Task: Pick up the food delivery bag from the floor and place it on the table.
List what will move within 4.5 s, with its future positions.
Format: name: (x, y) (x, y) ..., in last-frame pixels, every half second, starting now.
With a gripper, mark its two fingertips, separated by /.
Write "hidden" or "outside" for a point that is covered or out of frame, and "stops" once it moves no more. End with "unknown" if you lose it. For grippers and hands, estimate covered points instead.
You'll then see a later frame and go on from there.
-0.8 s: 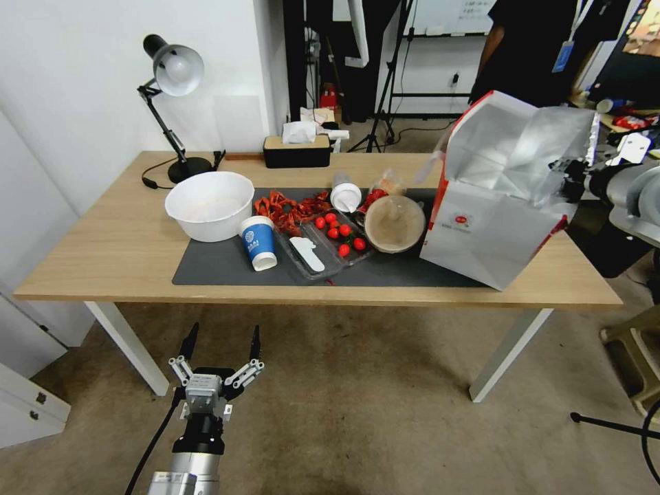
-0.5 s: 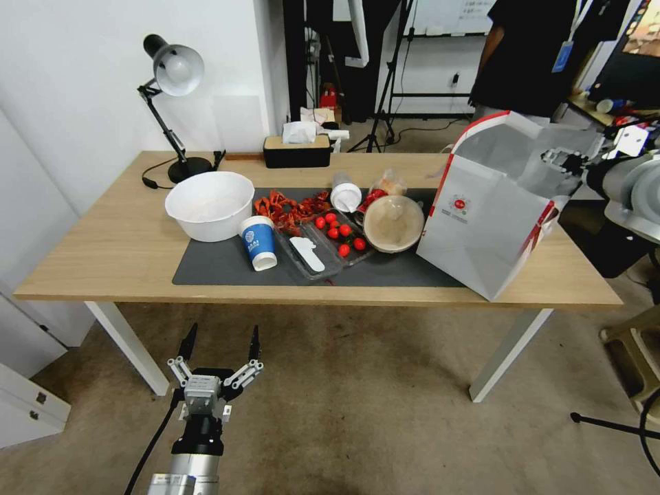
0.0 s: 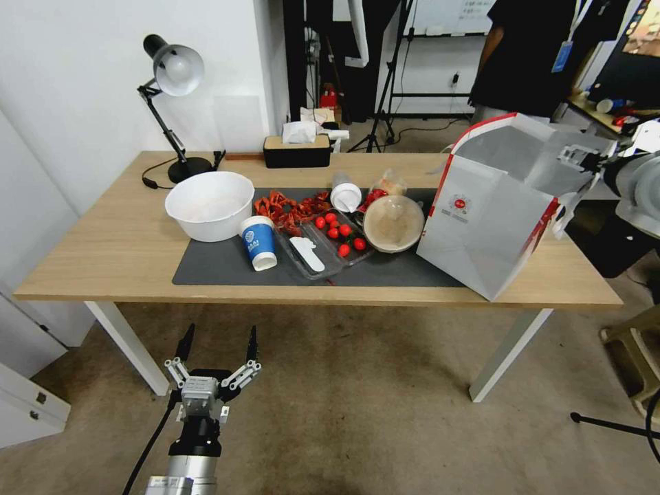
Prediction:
robot's left gripper: (196, 325)/(255, 327) (196, 322)/(255, 325) (182, 315)/(243, 313) (170, 315)/(233, 309) (175, 315)/(236, 310) (186, 317)/(245, 314) (196, 321)/(254, 321) stops
robot's right gripper: (618, 173)/(564, 152) outside/(610, 126) (611, 116)/(543, 107) (524, 154)/(460, 167) (537, 251)/(473, 255) (543, 303)/(480, 301) (534, 316)/(474, 313) (525, 315)/(466, 314) (517, 317)/(459, 316) (510, 317)/(452, 317)

